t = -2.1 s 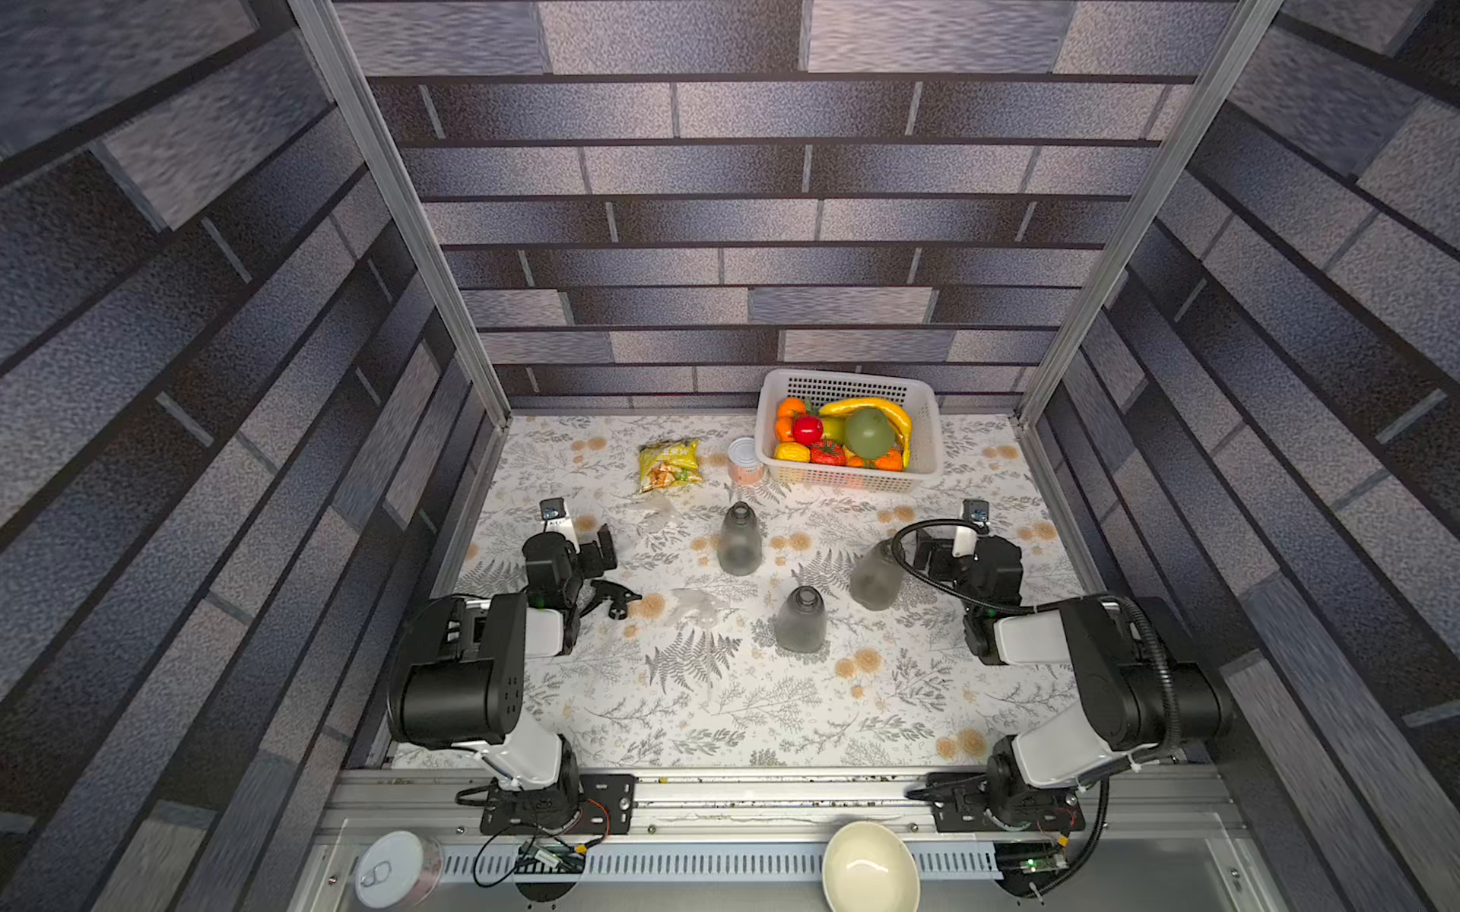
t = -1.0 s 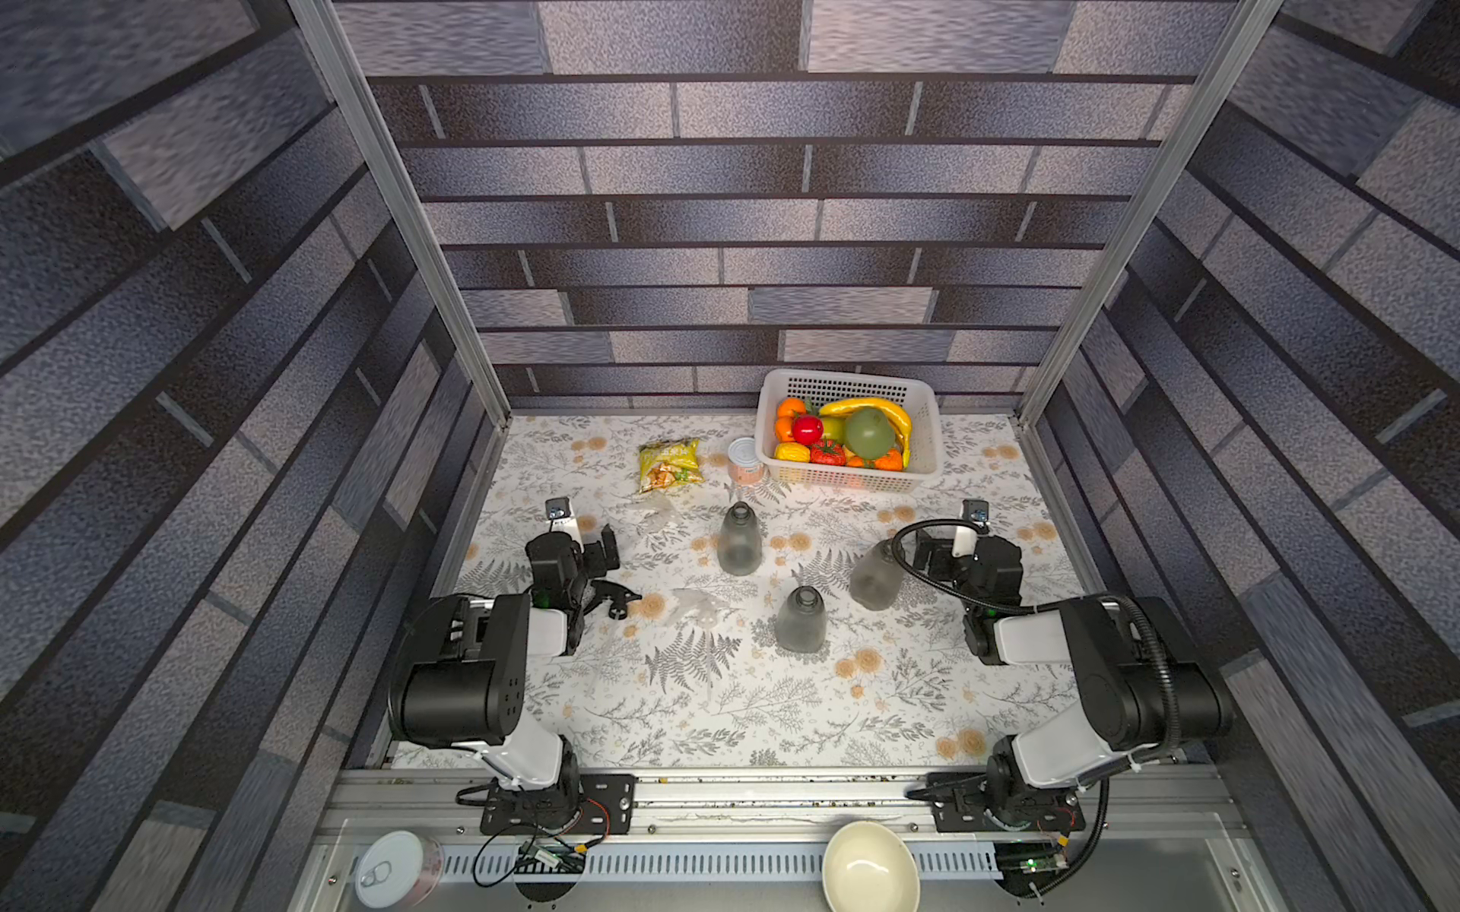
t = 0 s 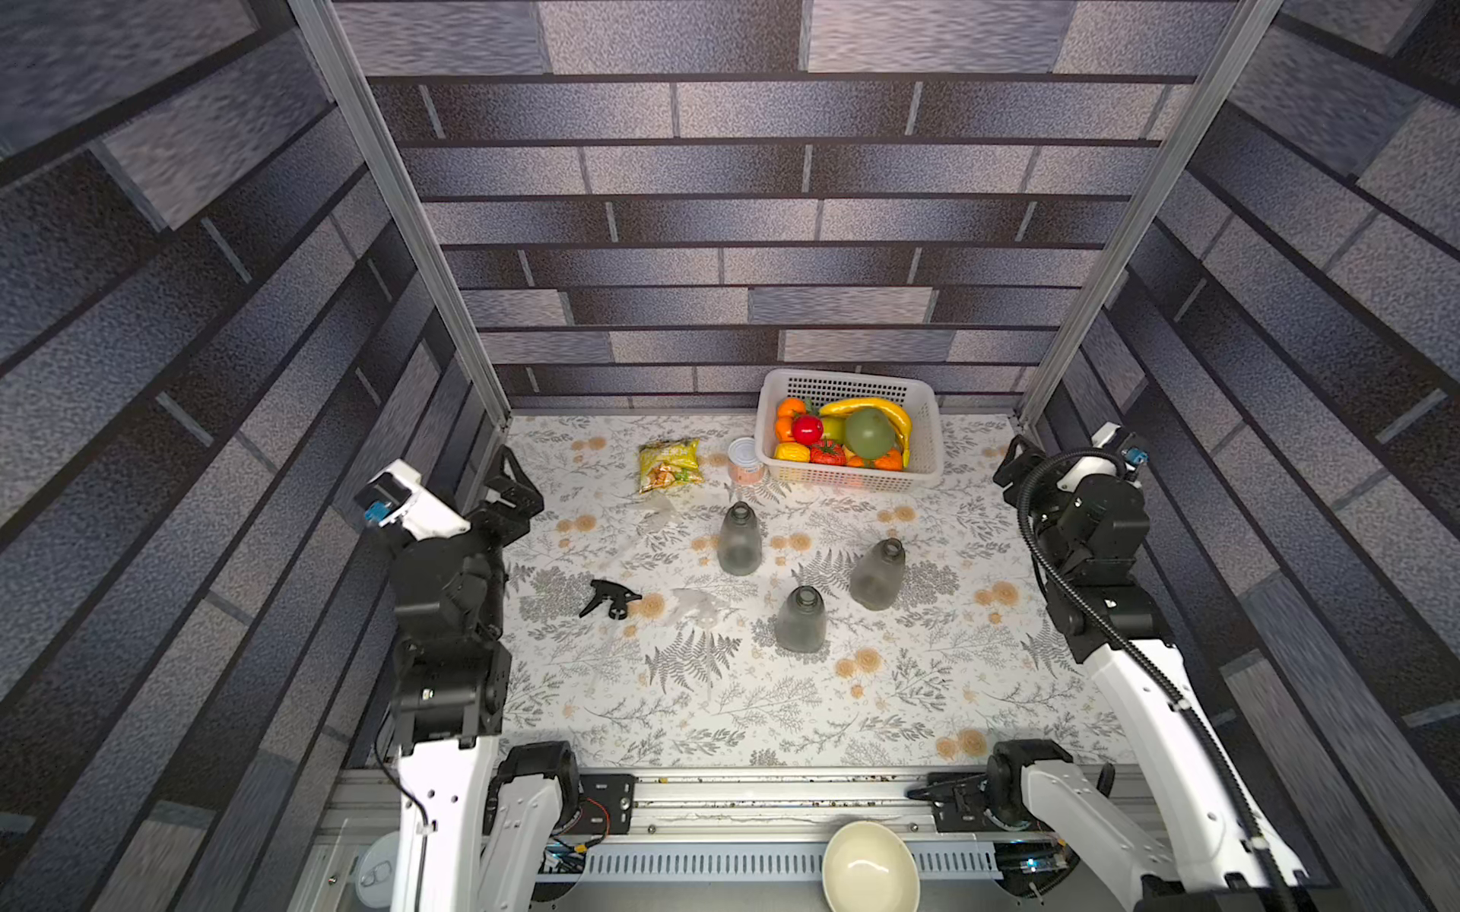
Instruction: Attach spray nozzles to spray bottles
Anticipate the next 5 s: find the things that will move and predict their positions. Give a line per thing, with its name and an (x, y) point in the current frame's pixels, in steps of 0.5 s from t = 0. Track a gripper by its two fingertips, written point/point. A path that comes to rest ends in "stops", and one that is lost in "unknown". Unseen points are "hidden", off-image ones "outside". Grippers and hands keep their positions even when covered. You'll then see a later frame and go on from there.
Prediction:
translucent grey bottle: (801, 620) (801, 620) (801, 620) (801, 620) (801, 620) (801, 620) (798, 586) (794, 566) (791, 571) stops
robot's left gripper: (449, 490)/(507, 451) (508, 518)/(548, 478) (624, 564)/(666, 537) (647, 565)/(685, 546) (649, 554)/(686, 539) (650, 553)/(686, 538) (688, 548)/(734, 558) (741, 567)/(786, 615) (758, 559)/(802, 610) (766, 556)/(809, 605) (769, 557)/(808, 600)
robot's right gripper: (1015, 439)/(1060, 465) (916, 494)/(959, 503) (814, 616)/(861, 596) (780, 613)/(824, 591) (781, 613)/(818, 593) (781, 608)/(811, 592) (780, 569)/(812, 554) (785, 541)/(818, 528) (777, 548)/(808, 537) stops

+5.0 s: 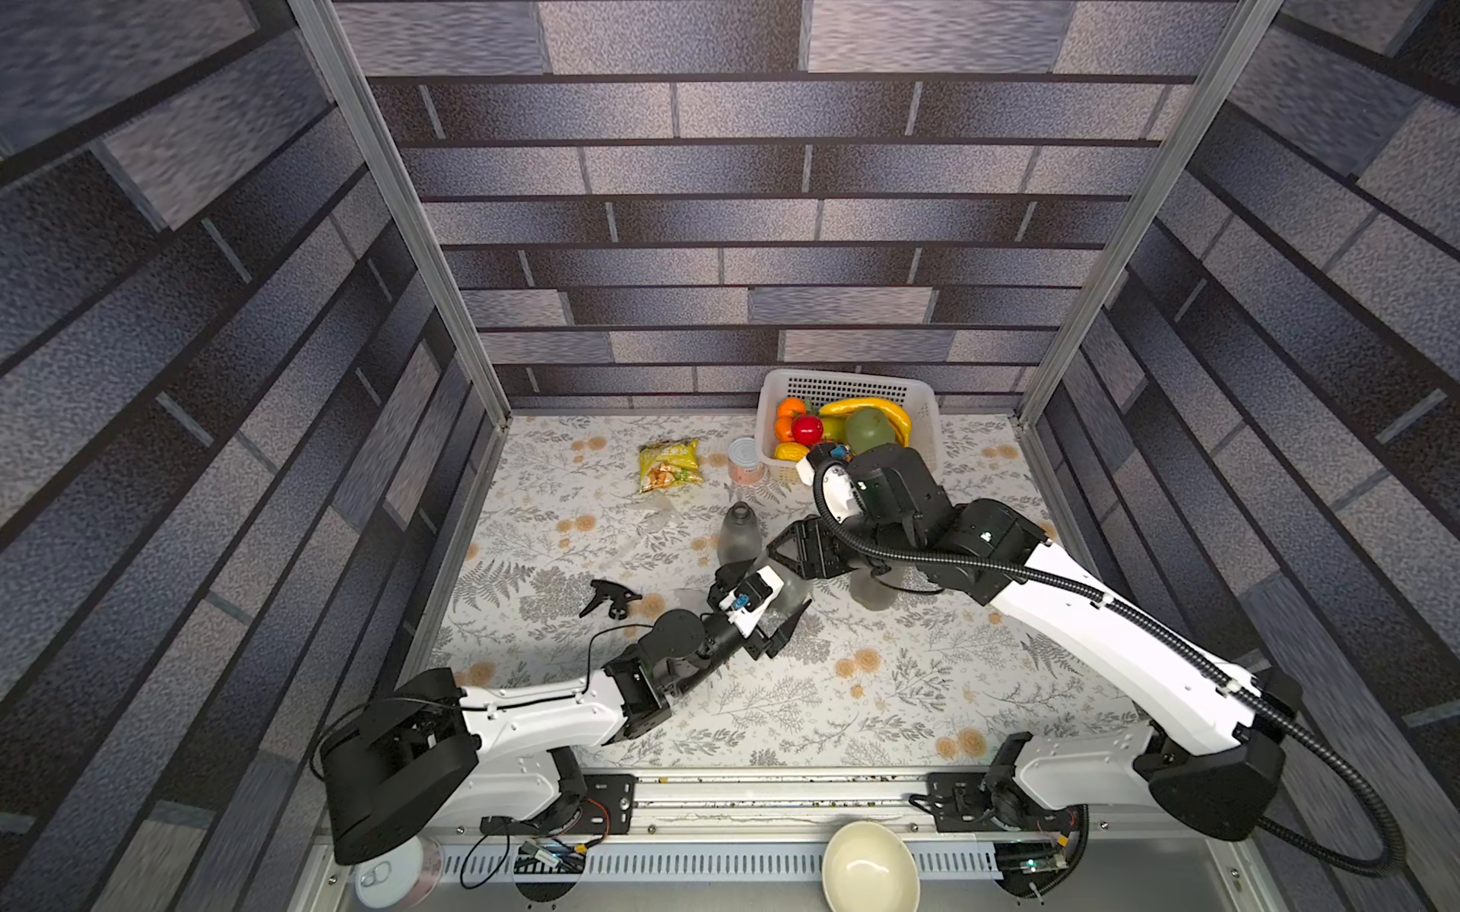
translucent grey bottle: (787, 577) (780, 575) (695, 522) (627, 490) (617, 510) (620, 518) (620, 518) (618, 518) (652, 527) (695, 539) (730, 554)
white spray nozzle: (696, 606) (696, 606) (696, 606) (696, 606) (696, 606) hidden hidden hidden hidden (762, 479) (805, 379)
robot's left gripper: (769, 557)/(808, 600) (759, 554)/(799, 594) (681, 518)/(732, 542) (622, 507)/(680, 528) (618, 526)/(677, 552) (616, 527)/(675, 554) (616, 527)/(675, 554) (614, 526)/(673, 553) (632, 524)/(691, 553) (695, 539)/(745, 577) (719, 554)/(765, 594)
robot's right gripper: (769, 551)/(799, 542) (764, 549)/(803, 539) (798, 498)/(831, 493) (749, 611)/(779, 607) (698, 609)/(726, 608) (694, 614)/(716, 612) (693, 614)/(713, 612) (697, 614)/(713, 612) (704, 577)/(720, 576) (776, 492)/(794, 486) (802, 403)/(821, 394)

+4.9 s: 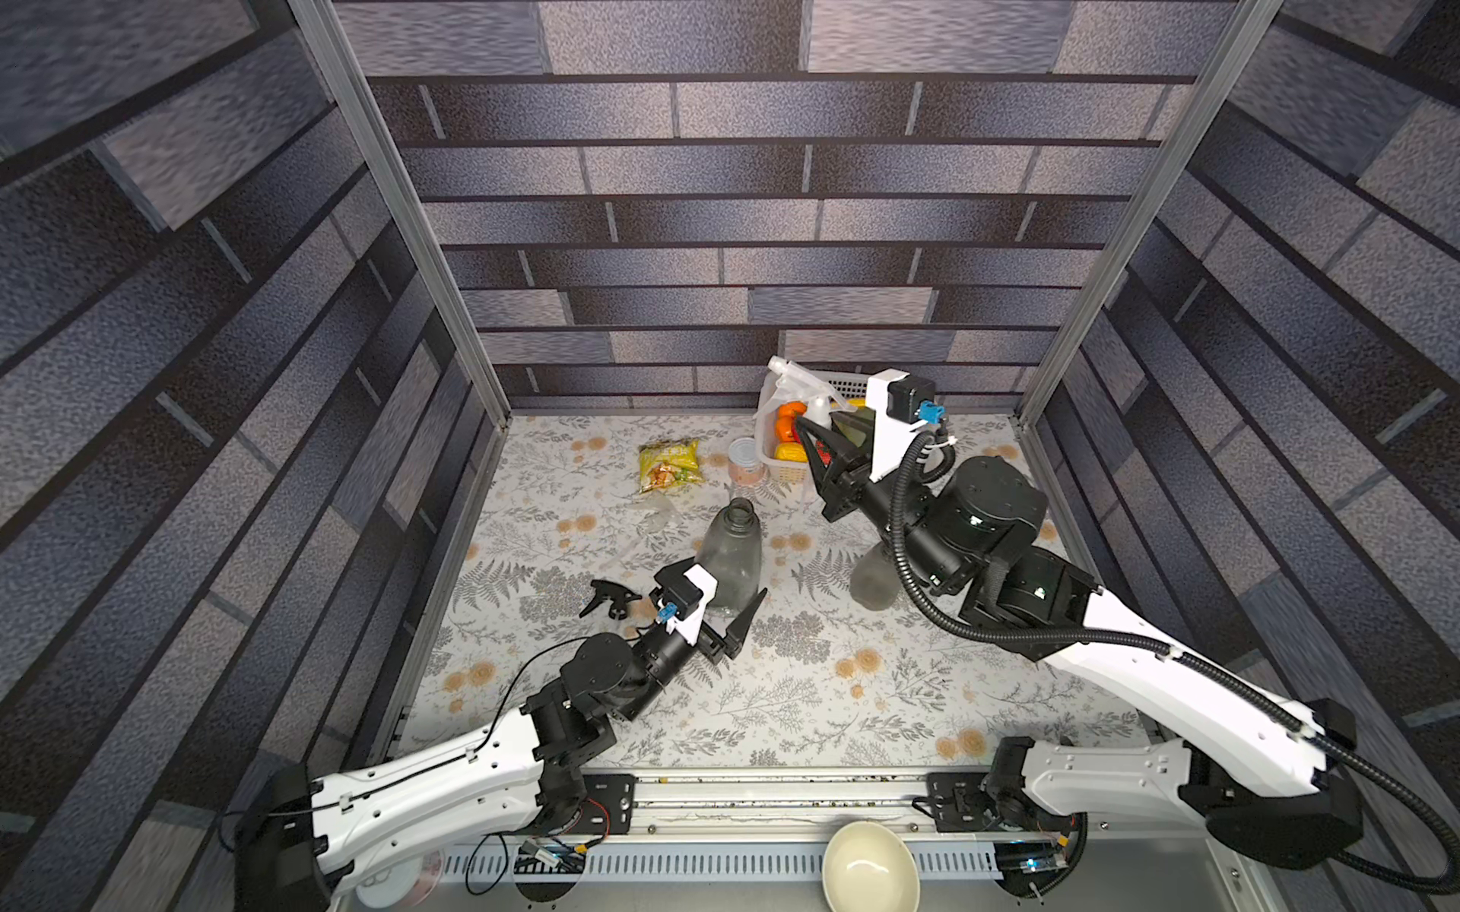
translucent grey bottle: (730, 554) (732, 556) (731, 555) (730, 552) (730, 545) (733, 545) (737, 547) (740, 542) (745, 539) (726, 522) (724, 518)
white spray nozzle: (805, 390) (803, 335) (760, 386) (725, 432) (724, 456) (729, 456) (744, 456) (754, 452) (773, 455) (742, 436) (736, 429)
robot's left gripper: (718, 550)/(765, 591) (720, 555)/(766, 593) (718, 554)/(764, 592) (716, 548)/(762, 583) (719, 543)/(764, 579) (722, 541)/(768, 577) (724, 537)/(769, 575) (725, 532)/(770, 570) (730, 525)/(775, 565) (722, 510)/(770, 547) (717, 501)/(764, 537)
robot's right gripper: (800, 417)/(820, 409) (800, 369)/(817, 357) (752, 388)/(769, 377) (724, 466)/(737, 454) (723, 487)/(736, 474) (723, 488)/(736, 475) (734, 494)/(750, 478) (740, 501)/(757, 482) (751, 512)/(772, 488) (752, 519)/(773, 495) (787, 529)/(825, 492)

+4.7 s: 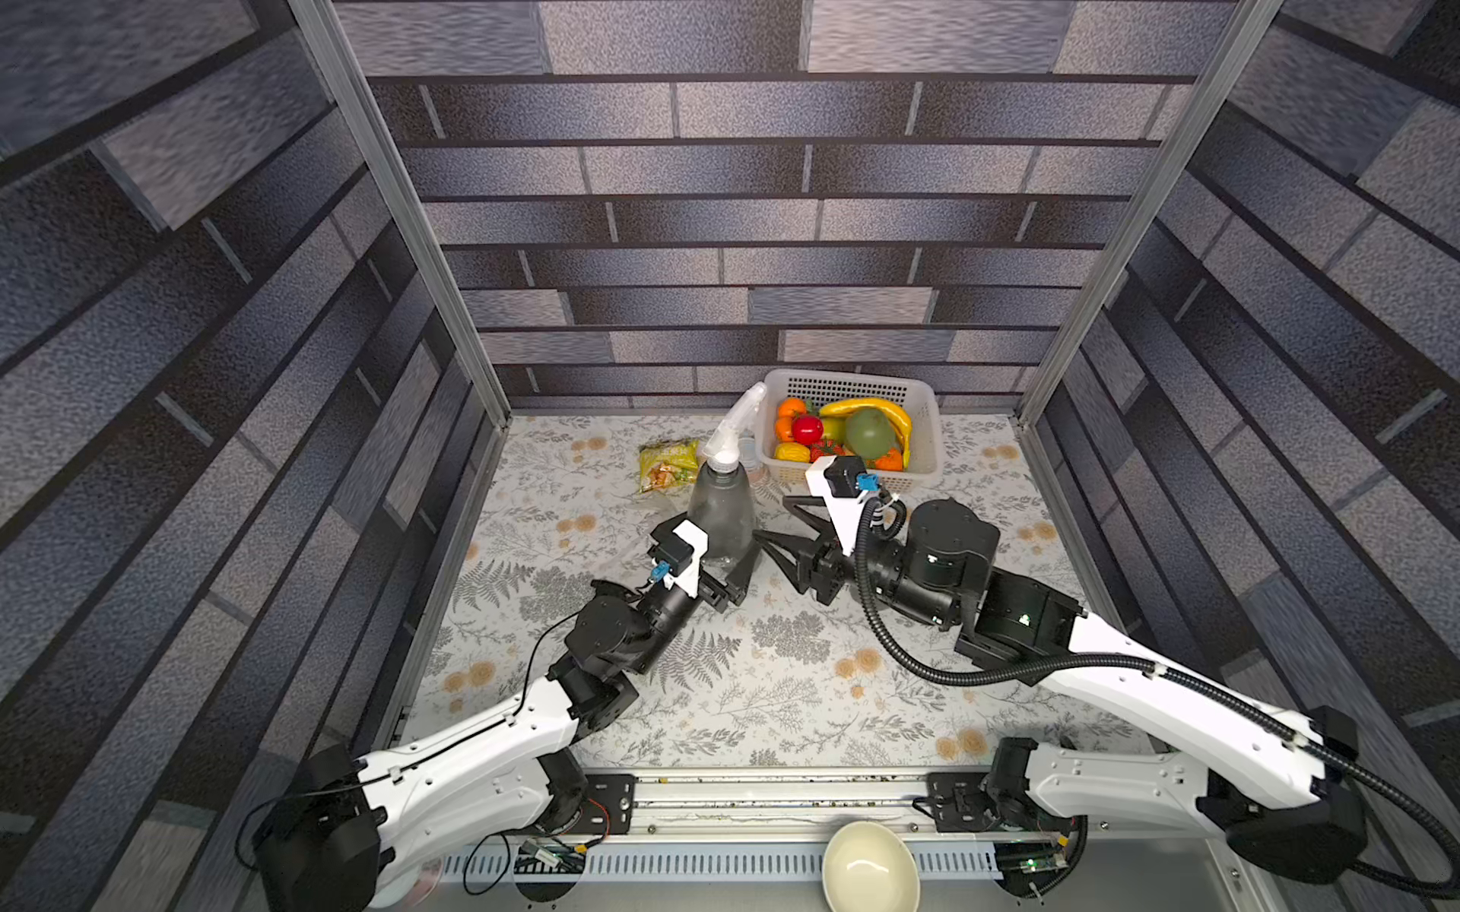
translucent grey bottle: (719, 515) (727, 520) (736, 525) (741, 526) (745, 524) (748, 522) (752, 529) (756, 536) (760, 543) (749, 530) (748, 527)
white spray nozzle: (730, 429) (739, 430) (749, 431) (755, 434) (758, 438) (762, 442) hidden hidden hidden hidden (735, 454)
robot's left gripper: (712, 500)/(761, 535) (724, 505)/(768, 543) (739, 519)/(778, 561) (747, 519)/(784, 560) (749, 518)/(786, 558) (748, 517)/(786, 556) (748, 519)/(788, 560) (752, 520)/(792, 562) (752, 520)/(793, 563) (739, 509)/(781, 549) (746, 519)/(784, 562)
robot's right gripper: (756, 533)/(784, 502) (807, 505)/(843, 466) (776, 442)/(793, 396) (758, 439)/(763, 415) (754, 464)/(760, 446) (749, 484)/(762, 460) (752, 509)/(768, 483) (738, 533)/(752, 509) (714, 536)/(730, 511) (732, 553)/(750, 522) (790, 499)/(811, 463)

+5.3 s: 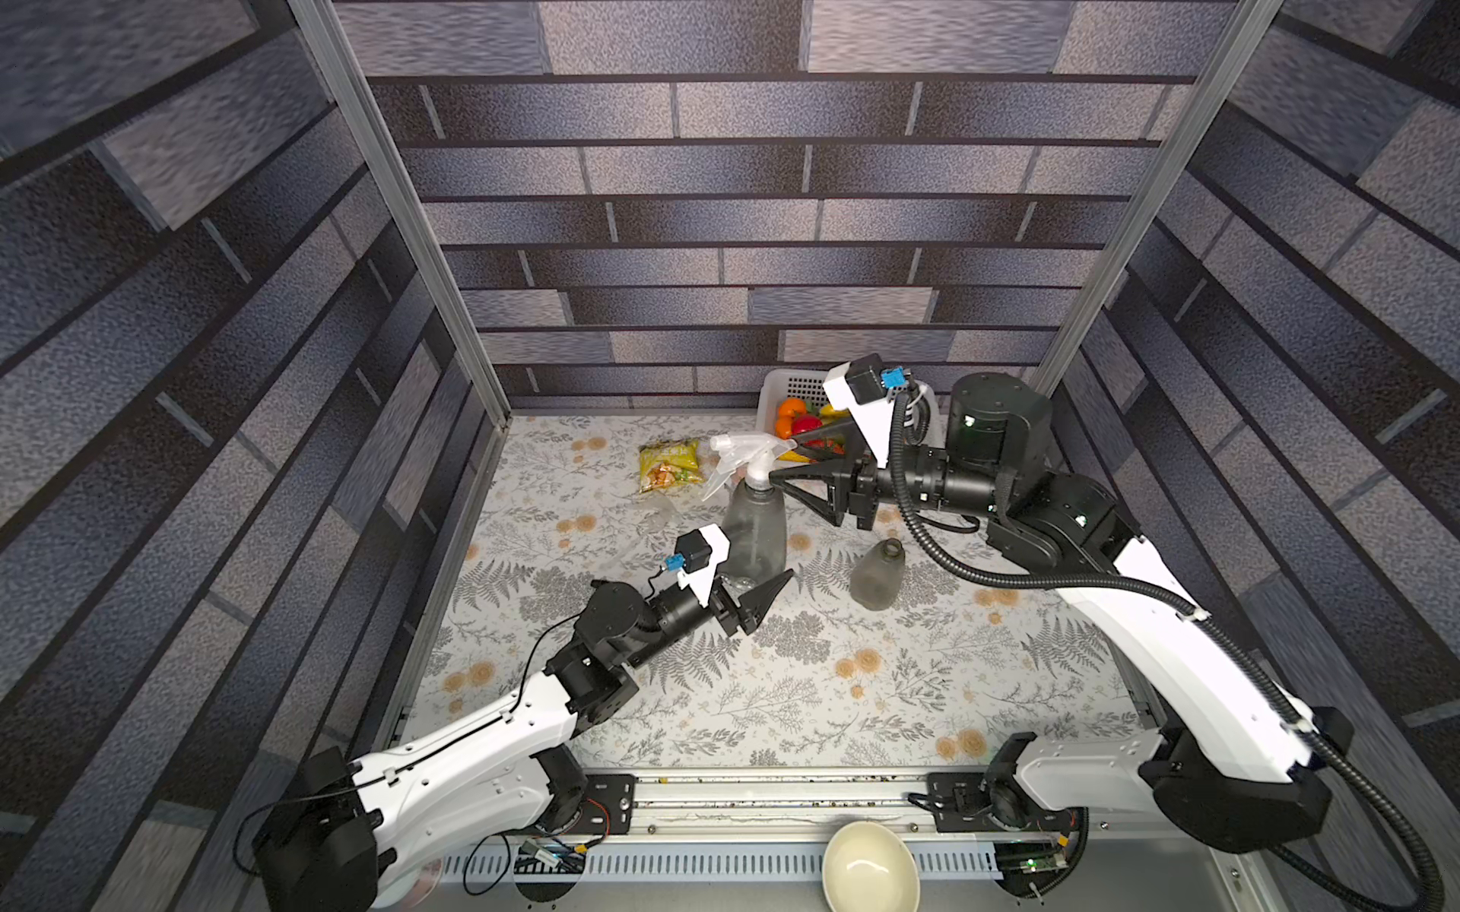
translucent grey bottle: (755, 534) (757, 534) (760, 525) (760, 514) (763, 517) (759, 518) (759, 518) (762, 519) (764, 520) (764, 507) (760, 498)
white spray nozzle: (744, 456) (751, 445) (757, 435) (761, 426) (767, 427) (765, 427) (765, 427) (767, 428) (769, 429) (767, 416) (764, 409)
robot's left gripper: (754, 525)/(791, 571) (760, 526)/(796, 573) (761, 522)/(798, 566) (755, 505)/(798, 544) (755, 503)/(799, 542) (751, 502)/(794, 542) (758, 512)/(797, 558) (763, 518)/(800, 565) (766, 516)/(803, 561) (763, 504)/(804, 542) (758, 498)/(802, 531)
robot's right gripper: (770, 477)/(786, 445) (760, 471)/(772, 446) (753, 477)/(761, 462) (745, 459)/(763, 447) (731, 466)/(771, 446) (785, 509)/(815, 480) (788, 492)/(800, 465) (765, 480)/(772, 459) (761, 473)/(768, 458) (752, 459)/(769, 447) (743, 444)/(766, 436)

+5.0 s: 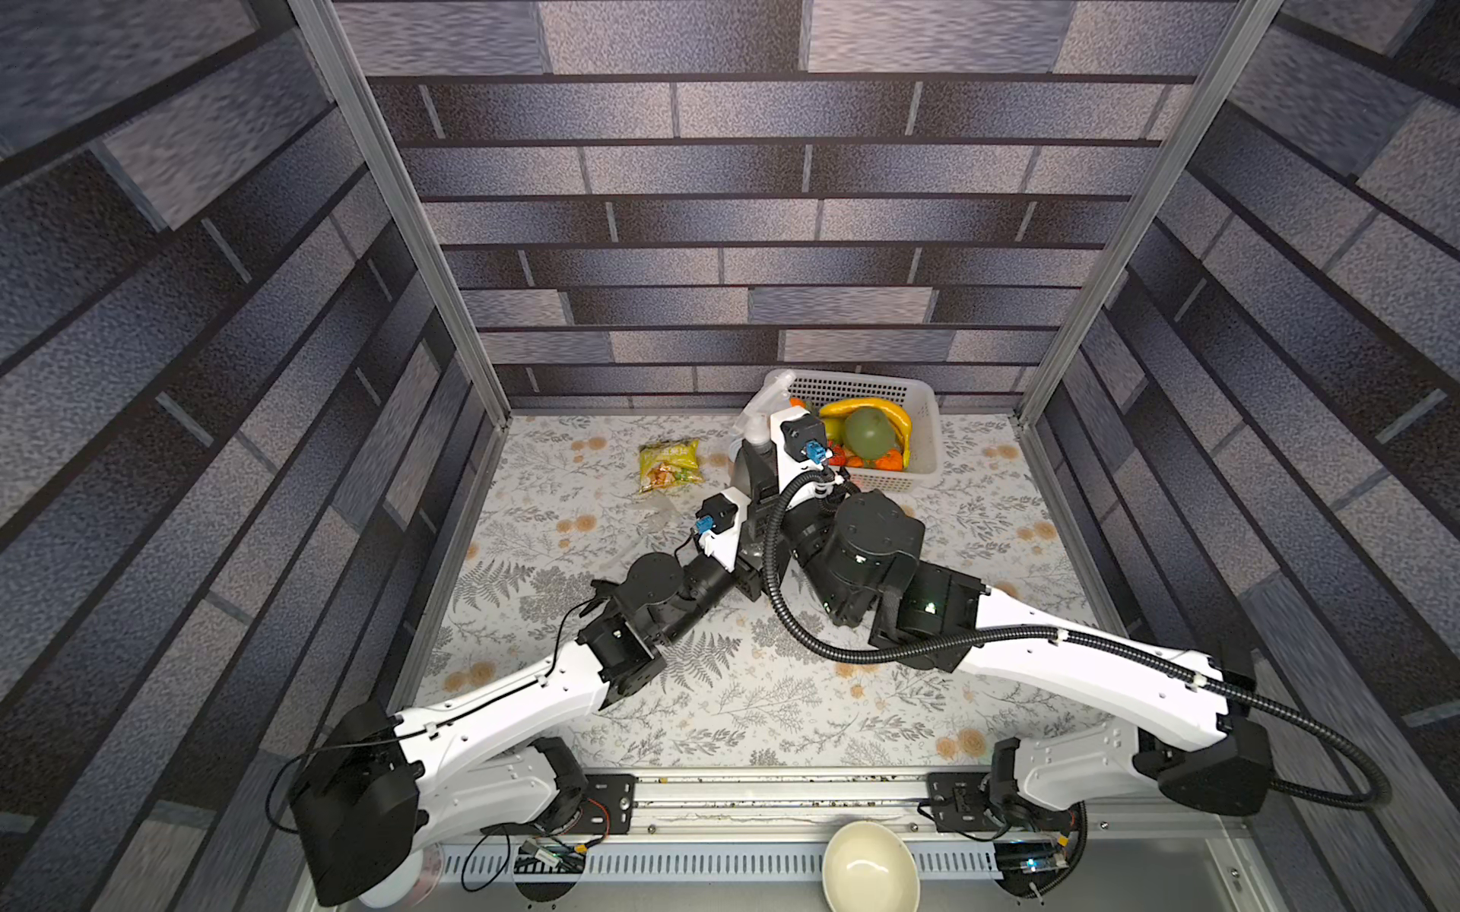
white spray nozzle: (764, 408) (754, 406) (749, 406) (765, 419) (774, 425) (776, 429) (774, 440) (763, 439) stops
robot's left gripper: (758, 498)/(802, 531) (754, 495)/(795, 535) (751, 492)/(788, 534) (765, 515)/(796, 563) (771, 517)/(800, 566) (766, 511)/(797, 557) (773, 516)/(804, 562) (775, 518)/(807, 564) (766, 505)/(799, 550) (771, 510)/(802, 558) (774, 515)/(804, 562)
robot's right gripper: (742, 445)/(767, 436) (736, 484)/(776, 458) (795, 497)/(840, 449) (799, 444)/(815, 387) (780, 438)/(782, 396) (798, 477)/(800, 437) (763, 522)/(765, 487) (724, 525)/(732, 490) (764, 535)/(777, 504) (771, 473)/(792, 442) (753, 462)/(761, 446)

